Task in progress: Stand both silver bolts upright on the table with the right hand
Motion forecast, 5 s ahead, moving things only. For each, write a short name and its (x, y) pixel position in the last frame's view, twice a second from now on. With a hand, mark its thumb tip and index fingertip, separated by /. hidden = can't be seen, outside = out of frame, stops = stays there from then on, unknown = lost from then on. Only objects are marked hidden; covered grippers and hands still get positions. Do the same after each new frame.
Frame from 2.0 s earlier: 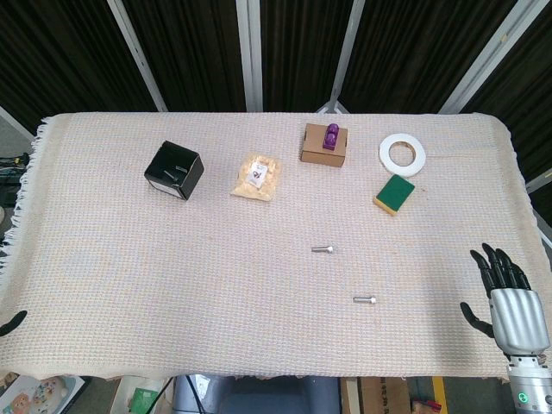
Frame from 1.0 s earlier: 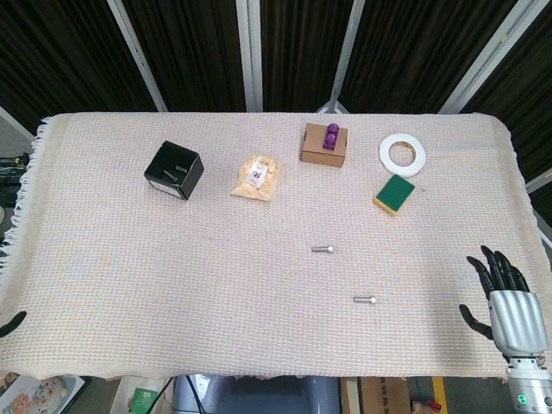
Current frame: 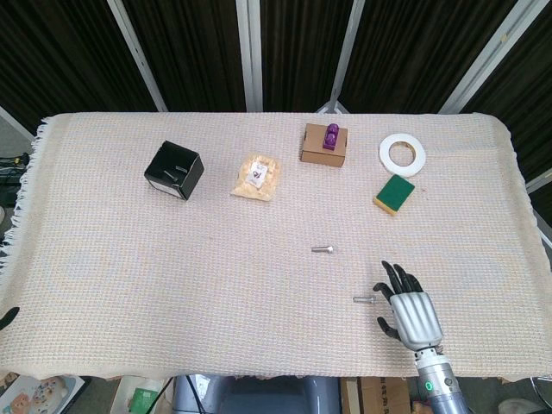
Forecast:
silver bolt: (365, 300) (365, 300) (365, 300) (365, 300) (365, 300) (365, 300) (365, 300) (365, 299) (368, 290) (367, 284) (364, 275)
right robot hand: (379, 319)/(375, 289) (357, 315)/(353, 290) (350, 309)/(349, 288) (355, 307)/(355, 292) (357, 304)/(357, 293) (358, 303)/(358, 294) (359, 302)/(360, 296) (361, 301)/(361, 296) (362, 292)/(364, 285) (362, 286)/(364, 279) (359, 277)/(364, 269)

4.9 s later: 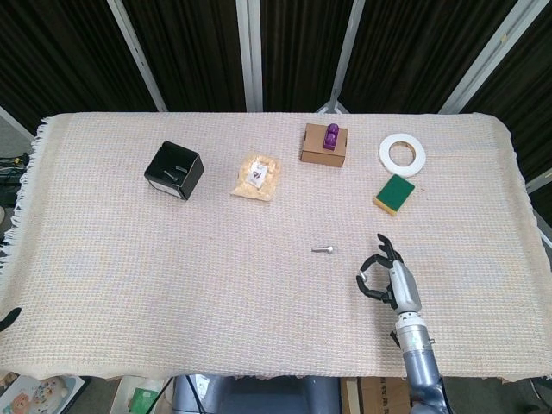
right robot hand: (359, 278)/(363, 270) (362, 275)/(365, 268) (363, 279)/(367, 272) (364, 281)/(367, 275) (364, 282)/(368, 276) (366, 284)/(369, 277) (370, 285)/(370, 274) (371, 288)/(370, 276) (355, 285)/(354, 261) (339, 272)/(337, 248) (327, 263)/(325, 239)

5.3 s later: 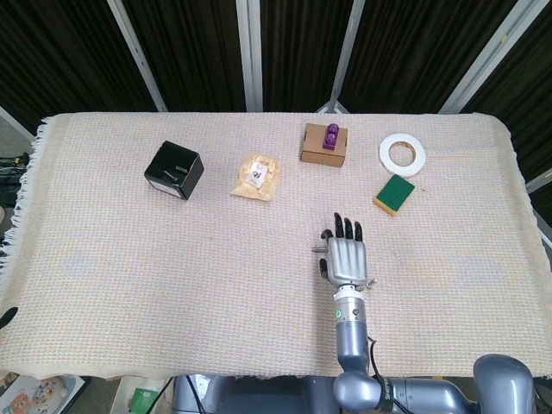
right robot hand: (323, 260)/(323, 238) (320, 259)/(321, 241) (316, 257)/(317, 243) (314, 255)/(315, 245) (314, 255)/(315, 248) (316, 253)/(317, 248) (315, 252)/(317, 246) (313, 250)/(315, 243) (315, 247)/(316, 240) (316, 247)/(317, 240) (317, 249)/(317, 234)

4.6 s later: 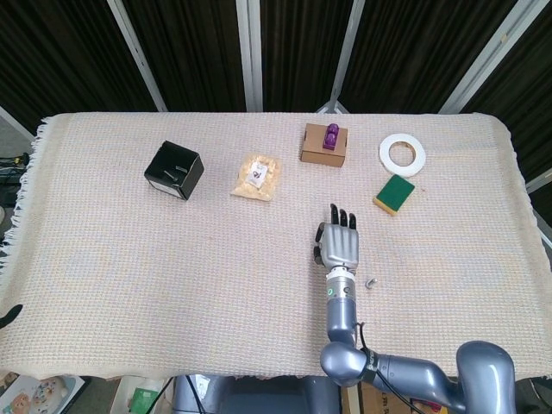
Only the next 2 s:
right robot hand: (317, 248)/(317, 241) (317, 249)/(317, 233) (316, 251)/(320, 213) (353, 259)/(362, 204) (407, 292)/(416, 235)

